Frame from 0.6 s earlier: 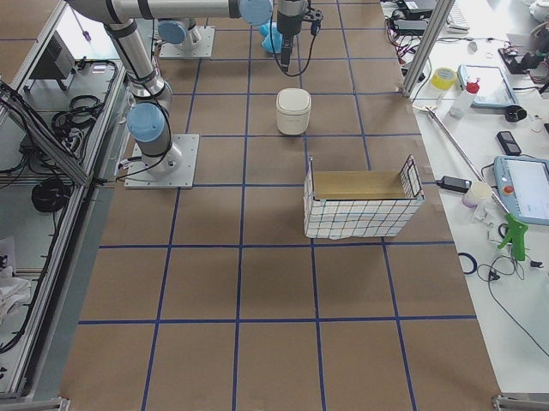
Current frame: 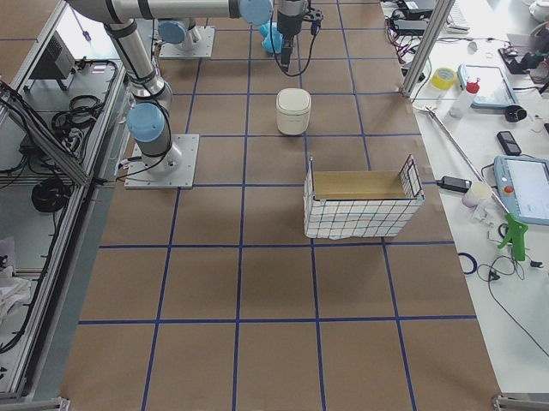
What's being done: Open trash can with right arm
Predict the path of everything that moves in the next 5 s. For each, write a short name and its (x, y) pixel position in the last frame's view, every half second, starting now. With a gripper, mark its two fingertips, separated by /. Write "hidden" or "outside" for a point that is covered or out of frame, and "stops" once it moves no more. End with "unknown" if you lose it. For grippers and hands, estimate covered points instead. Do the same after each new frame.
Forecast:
black gripper: (285, 71)/(285, 69) (285, 71)/(285, 69) (285, 71)/(285, 69) (285, 71)/(285, 69) (285, 71)/(285, 69) (285, 71)/(285, 69) (285, 71)/(285, 69) (286, 71)/(286, 69) (289, 76)/(289, 73) (291, 80)/(292, 77) (293, 86)/(294, 84)

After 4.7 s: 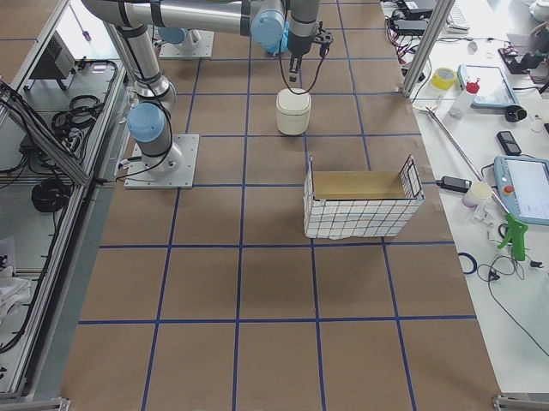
white trash can lid: (293, 99) (293, 99) (293, 99) (293, 99) (293, 99) (293, 99) (293, 99) (293, 97) (294, 93) (294, 88) (294, 85)
black gripper: (293, 81)/(293, 79) (293, 90)/(294, 87) (293, 98)/(294, 96) (293, 107)/(294, 104) (293, 109)/(294, 106) (294, 109)/(295, 107) (296, 106)/(296, 103) (299, 94)/(299, 92) (296, 87)/(296, 84) (288, 83)/(288, 80) (283, 80)/(283, 77)

